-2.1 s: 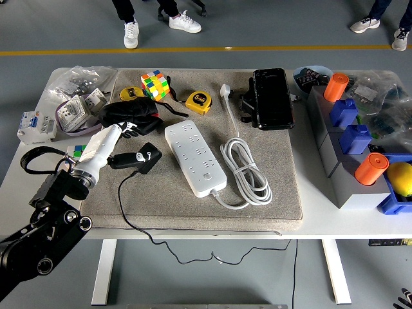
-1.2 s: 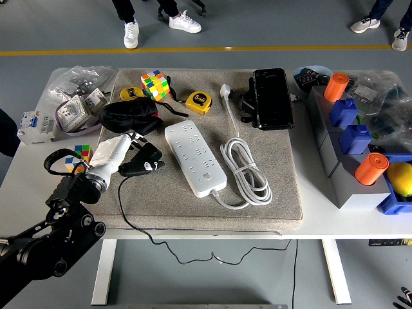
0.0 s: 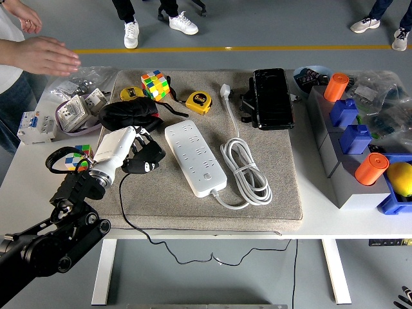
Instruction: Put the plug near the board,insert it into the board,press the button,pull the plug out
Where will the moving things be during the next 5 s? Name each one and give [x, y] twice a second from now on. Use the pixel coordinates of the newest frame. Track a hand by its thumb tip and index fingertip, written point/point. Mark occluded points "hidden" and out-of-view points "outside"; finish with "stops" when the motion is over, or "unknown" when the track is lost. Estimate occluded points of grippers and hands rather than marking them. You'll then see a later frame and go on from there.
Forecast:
black power adapter plug: [149, 156] [169, 154] [179, 153] [176, 155] [173, 156] stops
left robot hand: [158, 165]/[153, 142] [177, 165]/[174, 139] [187, 165]/[185, 139] [184, 166]/[183, 141] [177, 167]/[179, 142] [174, 168]/[177, 143] [181, 166]/[177, 144] [188, 159]/[177, 137] [188, 163]/[179, 136] [184, 173]/[179, 142] [179, 179]/[177, 150]
human hand on the left: [65, 44]/[79, 56] [144, 89]/[159, 106] [163, 99]/[177, 120] stops
human hand on the right: [28, 27]/[36, 32] [28, 13]/[33, 17] outside outside outside outside outside outside outside outside outside

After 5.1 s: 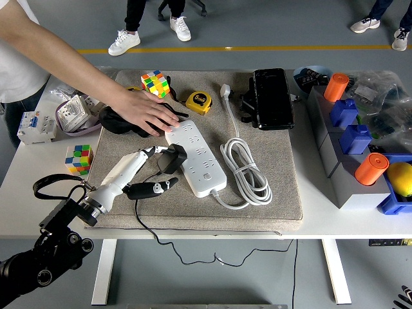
left robot hand: [178, 180]/[176, 151] [183, 178]/[177, 148] [189, 177]/[185, 147] [195, 174]/[191, 145] [200, 172]/[197, 142] [213, 158]/[210, 125] [223, 183]/[223, 153] [207, 205]/[220, 170] [202, 207]/[214, 174] [198, 208]/[210, 175] [198, 207]/[210, 175]

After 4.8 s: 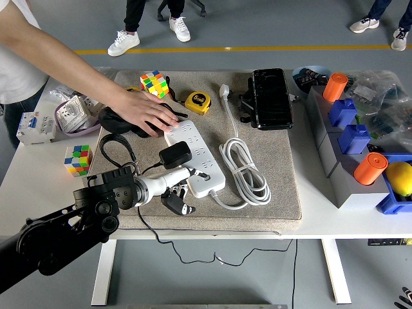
left robot hand: [196, 209]/[209, 176] [201, 203]/[211, 173] [217, 176]/[218, 153] [203, 150]/[198, 132] [188, 137]/[182, 120] [190, 141]/[183, 122] [205, 162]/[203, 138] [192, 193]/[202, 164] [196, 201]/[206, 173] [197, 203]/[208, 176] [197, 197]/[207, 170]

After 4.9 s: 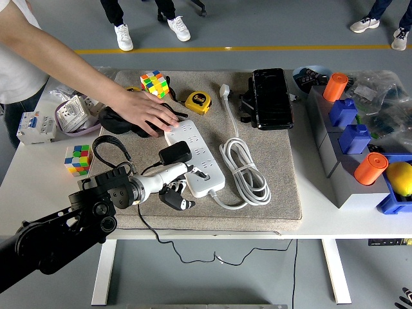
black power adapter plug: [176, 155] [176, 155] [176, 155] [176, 155] [176, 155] [176, 155] [176, 154] [176, 152] [172, 147] [155, 148] [144, 152]
left robot hand: [195, 203]/[207, 176] [205, 173]/[208, 144] [200, 161]/[196, 132] [188, 165]/[181, 135] [187, 165]/[178, 136] [188, 166]/[181, 140] [186, 165]/[182, 139] [185, 161]/[183, 136] [180, 155]/[177, 130] [163, 156]/[158, 131] [153, 159]/[147, 135]

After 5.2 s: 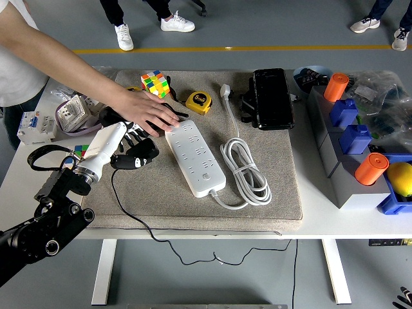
left robot hand: [152, 160]/[147, 136] [153, 161]/[145, 137] [152, 153]/[140, 129] [134, 128]/[127, 109] [97, 108]/[110, 101] [75, 91]/[98, 97] [61, 91]/[92, 98] stops
human hand on the left: [165, 101]/[179, 120] [126, 70]/[139, 84] [48, 12]/[54, 20] [37, 31]/[30, 36] outside outside outside outside outside outside outside

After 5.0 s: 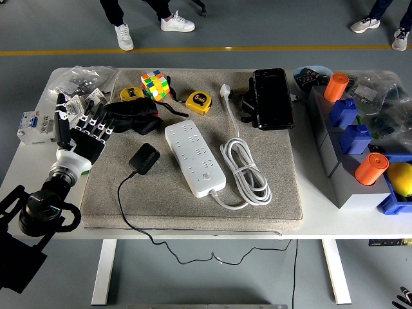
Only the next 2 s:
left robot hand: [61, 93]/[91, 100] [58, 96]/[89, 102] [48, 99]/[79, 105] [41, 101]/[71, 108] [36, 103]/[67, 110]
right robot hand: [402, 287]/[397, 296] [403, 288]/[399, 297] [402, 291]/[398, 300] [401, 294]/[399, 303] [402, 298]/[401, 308]

